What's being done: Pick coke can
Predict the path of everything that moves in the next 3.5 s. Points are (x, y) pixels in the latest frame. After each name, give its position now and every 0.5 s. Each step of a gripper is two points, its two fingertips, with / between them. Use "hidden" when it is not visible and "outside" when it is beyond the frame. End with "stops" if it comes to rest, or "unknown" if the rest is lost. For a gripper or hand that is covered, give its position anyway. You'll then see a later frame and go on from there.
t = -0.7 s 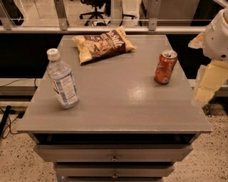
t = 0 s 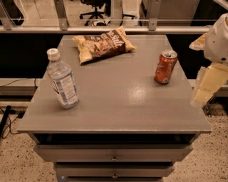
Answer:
red coke can: (166, 67) (166, 67) (166, 67) (166, 67) (166, 67) (166, 67) (165, 66) (167, 57)
robot gripper: (195, 104)/(190, 47) (196, 101)/(199, 50) (193, 95)/(203, 51) (181, 89)/(192, 52) (171, 84)/(183, 51) (163, 79)/(174, 51) (156, 73)/(162, 59) (157, 61)/(164, 49)

